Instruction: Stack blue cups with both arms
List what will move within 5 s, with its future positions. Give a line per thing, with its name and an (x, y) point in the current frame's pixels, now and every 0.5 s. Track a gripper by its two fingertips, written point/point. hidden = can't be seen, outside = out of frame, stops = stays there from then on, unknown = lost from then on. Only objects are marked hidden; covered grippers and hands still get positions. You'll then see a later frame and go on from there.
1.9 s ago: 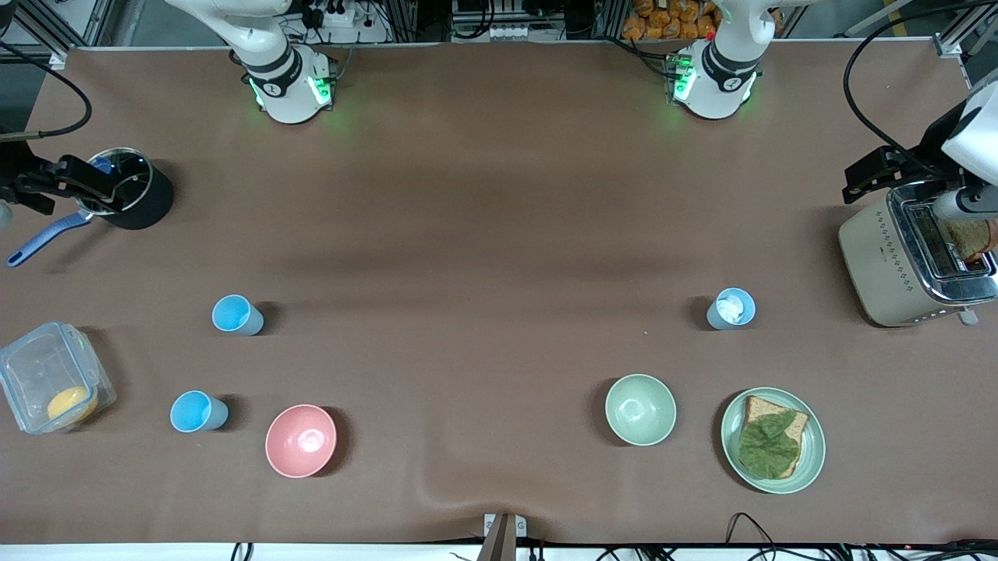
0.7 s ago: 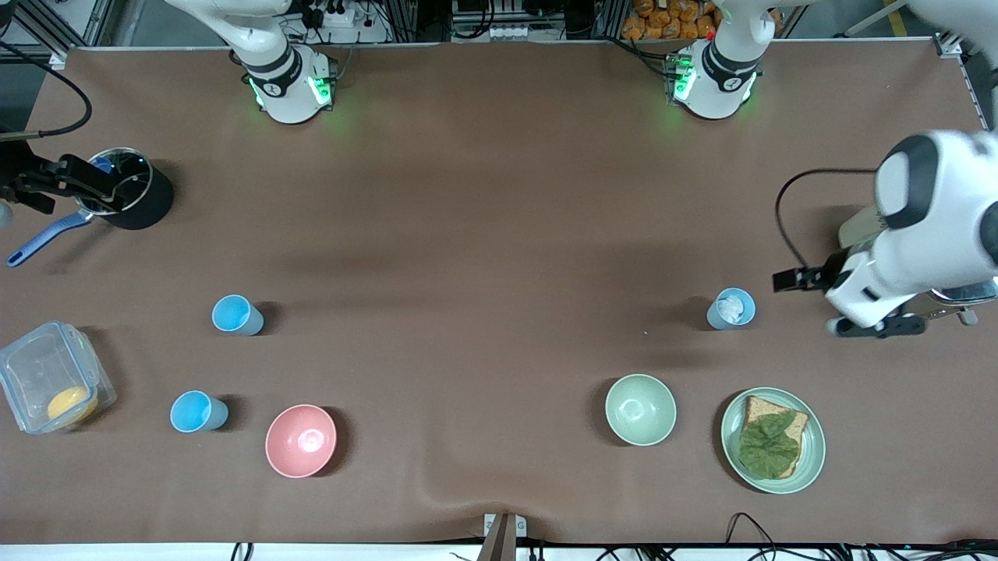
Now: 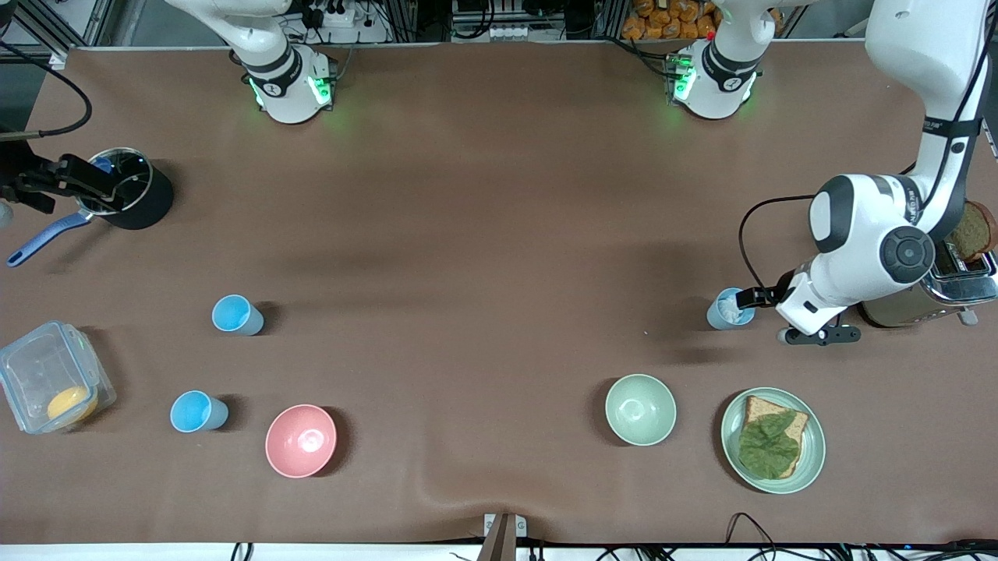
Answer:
blue cup with white contents: (730, 309) (730, 309) (731, 310) (730, 318) (677, 302) (633, 287) (615, 280) (608, 278) (607, 277) stops
robot's left gripper: (742, 306)/(785, 304) (734, 311)/(768, 309) (744, 312)/(749, 312) (755, 324)/(757, 324) (702, 307)/(704, 306) (643, 286)/(645, 286) (627, 279)/(629, 279) (623, 278)/(625, 277) stops
robot's right gripper: (55, 207)/(119, 206) (55, 207)/(119, 206) (55, 207)/(119, 206) (55, 207)/(119, 205) (55, 207)/(119, 205) (61, 204)/(124, 202) (75, 218)/(137, 215) (123, 281)/(174, 281) (162, 310)/(205, 313) (198, 312)/(239, 314) (208, 310)/(238, 312)

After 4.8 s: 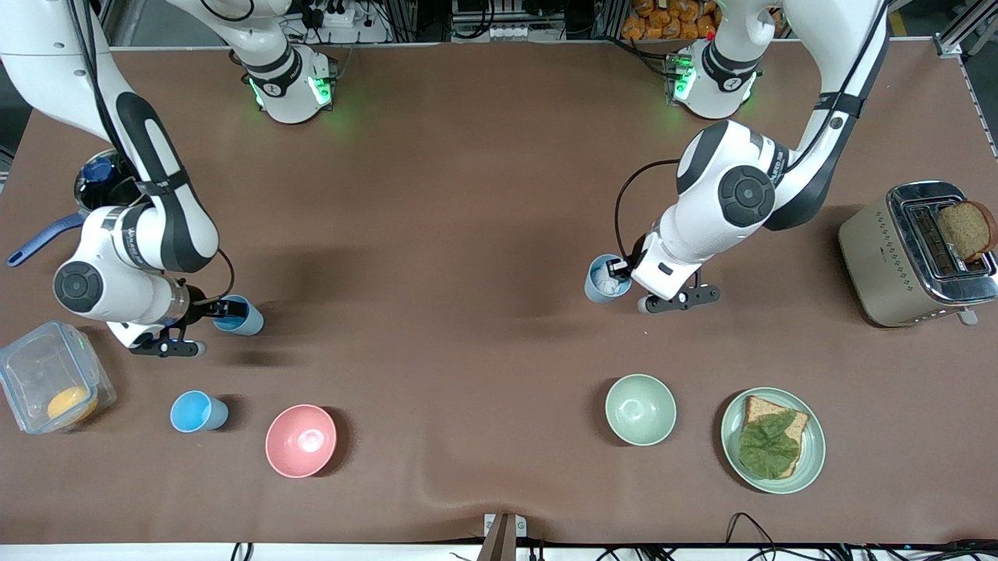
blue cup with white contents: (607, 277) (592, 275) (577, 272) (559, 271) (546, 270) (533, 270) (521, 270) (514, 269) stops
empty blue cup: (237, 315) (237, 313) (231, 312) (209, 312) (212, 301) (207, 249) (214, 237) (226, 234) (230, 229) stops
robot's left gripper: (621, 278)/(623, 278) (607, 272)/(609, 272) (590, 271)/(592, 271) (574, 269)/(575, 269) (559, 267)/(561, 267) (547, 267)/(549, 267) (533, 266)/(534, 266) (526, 264)/(528, 264) (517, 270)/(530, 266) (553, 288)/(594, 268) (717, 284)/(770, 270)
robot's right gripper: (199, 311)/(240, 312) (220, 310)/(232, 311) (214, 312)/(216, 312) (193, 312)/(195, 312) (198, 304)/(200, 304) (193, 245)/(194, 245) (202, 238)/(204, 237) (216, 237)/(217, 236) (214, 230)/(216, 229) (212, 231)/(214, 231) (224, 229)/(226, 229)

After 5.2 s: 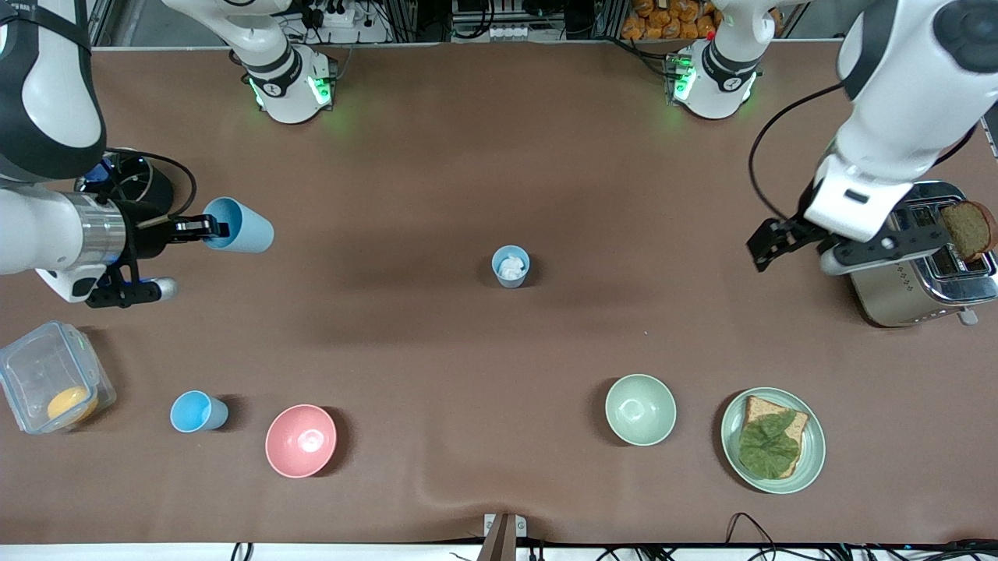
empty blue cup: (239, 226) (279, 232) (385, 233) (478, 240) (520, 244) (517, 248) (511, 255) stops
robot's left gripper: (762, 266)/(820, 254) (846, 219)/(914, 209) (865, 209)/(935, 201) (858, 205)/(927, 197) (857, 203)/(926, 195) (849, 201)/(918, 193) (846, 196)/(915, 189) (840, 200)/(908, 193) (838, 201)/(905, 194) (831, 200)/(896, 194) (828, 197)/(894, 192)
robot's right gripper: (224, 229)/(226, 229) (261, 233)/(263, 233) (379, 231)/(382, 232) (499, 233)/(500, 234) (503, 236)/(505, 237) (501, 243)/(502, 244) (495, 248)/(497, 248) (490, 247)/(500, 252) (469, 242)/(506, 263) (378, 245)/(426, 251) (247, 250)/(296, 242)

